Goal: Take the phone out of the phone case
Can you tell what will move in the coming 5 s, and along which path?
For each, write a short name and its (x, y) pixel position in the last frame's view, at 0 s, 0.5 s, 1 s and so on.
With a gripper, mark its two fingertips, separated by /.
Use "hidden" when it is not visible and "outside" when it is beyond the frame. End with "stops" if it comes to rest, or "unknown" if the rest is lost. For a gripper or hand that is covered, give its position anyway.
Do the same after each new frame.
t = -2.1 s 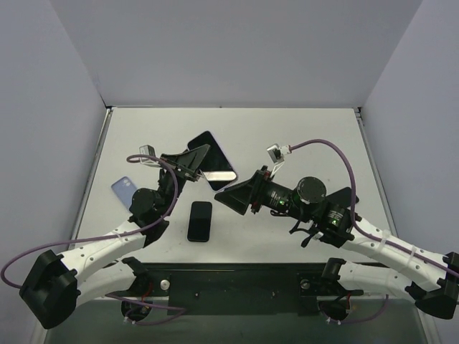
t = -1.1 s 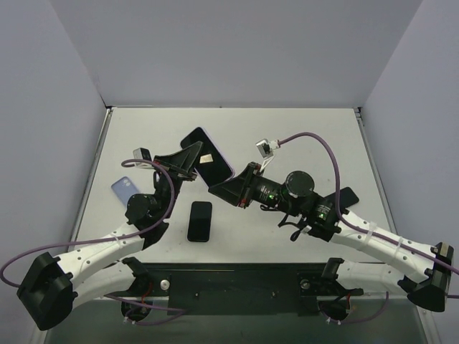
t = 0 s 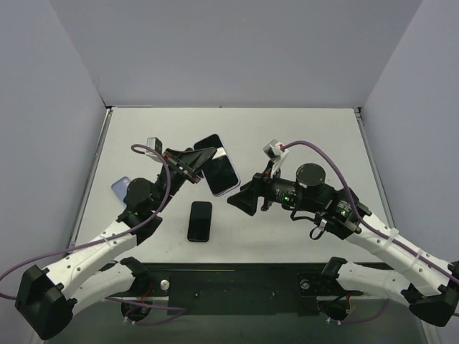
black phone: (217, 165) (210, 165) (209, 165) (213, 165) (216, 164) (211, 159) (206, 156) (202, 156) (203, 159) (204, 158) (207, 156)
lavender phone case: (217, 165) (211, 165) (210, 165) (214, 165) (217, 164) (212, 160) (207, 158) (203, 158) (203, 159) (204, 159) (207, 158)
robot's left gripper: (216, 149)/(214, 147) (213, 149)/(212, 148) (211, 147)/(210, 146) (213, 148)/(212, 147) (223, 149)/(222, 148) (217, 141)/(215, 139) (201, 140)/(200, 138) (202, 142)/(201, 140) (204, 144)/(204, 142) (205, 144)/(205, 142) (211, 142)/(210, 141)
robot's right gripper: (228, 198)/(240, 187) (233, 198)/(239, 191) (229, 197)/(231, 189) (226, 192)/(227, 188) (225, 196)/(226, 191) (227, 183)/(231, 177) (242, 198)/(248, 197) (223, 181)/(227, 182) (221, 173)/(224, 175) (220, 173)/(223, 175) (216, 174)/(219, 176)

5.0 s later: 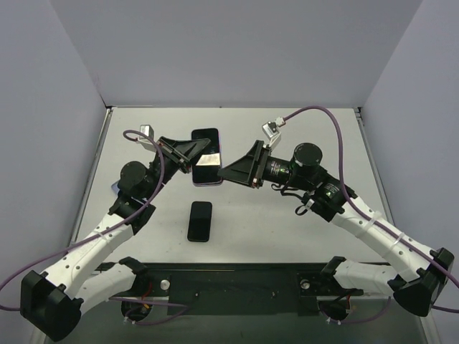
black phone: (207, 156) (214, 158) (225, 141) (226, 140) (228, 138) (246, 163) (274, 171) (296, 175) (318, 179) stops
lavender phone case: (207, 158) (214, 159) (224, 144) (225, 143) (227, 141) (178, 149) (161, 163) (159, 169) (157, 175) stops
robot's left gripper: (211, 142)/(211, 140) (217, 146)/(218, 142) (208, 165)/(211, 163) (213, 165)/(216, 164) (215, 164)/(218, 164) (178, 157)/(178, 156) (153, 186)/(153, 184) (155, 184)/(156, 182) (146, 197)/(156, 183) (173, 203)/(191, 194) (187, 168)/(203, 156)
robot's right gripper: (216, 174)/(219, 176) (210, 170)/(211, 171) (221, 152)/(221, 154) (223, 150)/(222, 152) (224, 148)/(223, 151) (238, 173)/(239, 174) (292, 184)/(294, 186) (311, 184)/(312, 186) (313, 182)/(318, 192) (296, 178)/(315, 191) (273, 193)/(295, 200)

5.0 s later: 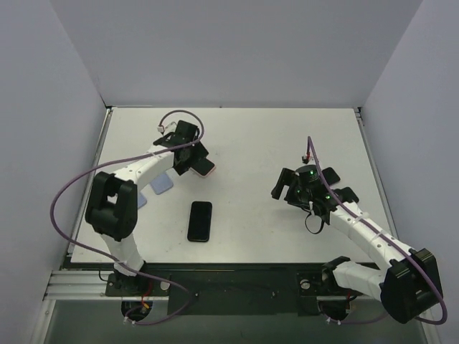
phone in pink case: (196, 162) (196, 162) (196, 162) (197, 161) (198, 159) (197, 159) (207, 169) (223, 184) (238, 195) (239, 185) (236, 182)
robot's left gripper: (187, 170)/(203, 158) (189, 173)/(204, 161) (190, 174)/(204, 161) (190, 172)/(204, 158) (191, 168)/(204, 154) (189, 169)/(200, 156) (183, 175)/(197, 163) (211, 190)/(224, 177) (228, 202)/(243, 190) (206, 176)/(217, 166) (225, 181)/(232, 176)
robot's right gripper: (273, 193)/(295, 200) (275, 193)/(297, 199) (277, 195)/(299, 202) (277, 196)/(298, 202) (277, 196)/(298, 202) (277, 195)/(299, 202) (273, 198)/(295, 205) (241, 206)/(259, 205) (240, 202)/(242, 203) (242, 193)/(244, 193) (237, 191)/(238, 192)

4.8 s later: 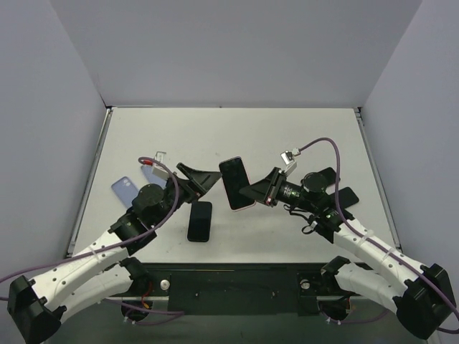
phone in pink case: (237, 183) (233, 179) (231, 182) (237, 188) (247, 182) (245, 181) (242, 181) (239, 181) (245, 170) (240, 161) (235, 158)
robot's left gripper: (211, 180)/(220, 173) (239, 172)/(240, 171) (241, 177)/(241, 176) (249, 183)/(248, 182) (262, 177)/(261, 176) (247, 171)/(246, 171) (247, 172)/(247, 172) (253, 178)/(252, 177) (261, 172)/(259, 170) (253, 147)/(252, 145) (239, 147)/(238, 146)
robot's right gripper: (240, 191)/(241, 191) (236, 190)/(237, 190) (239, 212)/(240, 210) (242, 221)/(243, 217) (250, 208)/(252, 204) (246, 216)/(252, 207) (237, 211)/(238, 210) (237, 218)/(239, 213) (245, 208)/(248, 201) (252, 183)/(259, 180) (241, 180)/(250, 179)

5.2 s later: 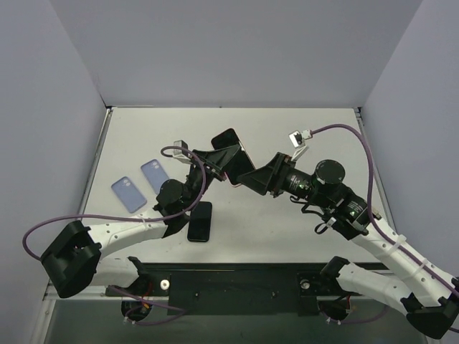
phone in pink case: (234, 157) (235, 153) (237, 150) (240, 151) (246, 152) (249, 151) (240, 157) (227, 151) (228, 153) stops
robot's left gripper: (240, 147)/(239, 145) (242, 143)/(240, 141) (242, 140)/(240, 139) (244, 139)/(242, 138) (253, 141)/(251, 139) (254, 139)/(252, 137) (242, 146)/(240, 145) (237, 144)/(238, 143) (237, 141)/(237, 140) (240, 146)/(239, 144) (244, 149)/(242, 147)
robot's right gripper: (238, 178)/(245, 177) (233, 186)/(238, 184) (233, 182)/(239, 180) (232, 180)/(234, 179) (232, 179)/(235, 173) (238, 178)/(240, 174) (253, 185)/(264, 182) (241, 181)/(245, 178) (234, 180)/(234, 179) (230, 186)/(233, 180) (241, 172)/(245, 169)

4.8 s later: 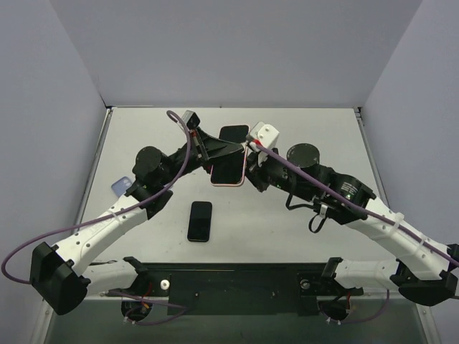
phone in pink case: (230, 156) (226, 155) (223, 154) (221, 153) (231, 154) (230, 151) (224, 149) (221, 147) (221, 142) (220, 137) (227, 140)
robot's left gripper: (244, 149)/(243, 146) (231, 144)/(230, 142) (231, 143)/(231, 142) (233, 146)/(232, 145) (249, 157)/(247, 157) (246, 140)/(246, 139) (230, 139)/(230, 138) (231, 139)/(231, 138) (234, 137)/(234, 136) (231, 129)/(231, 128) (239, 134)/(240, 133)
robot's right gripper: (237, 167)/(239, 164) (244, 193)/(252, 185) (226, 189)/(229, 185) (227, 190)/(227, 187) (235, 198)/(235, 193) (245, 182)/(256, 175) (249, 179)/(253, 178) (237, 173)/(241, 174) (237, 171)/(241, 172) (234, 162)/(238, 163) (233, 165)/(238, 165)

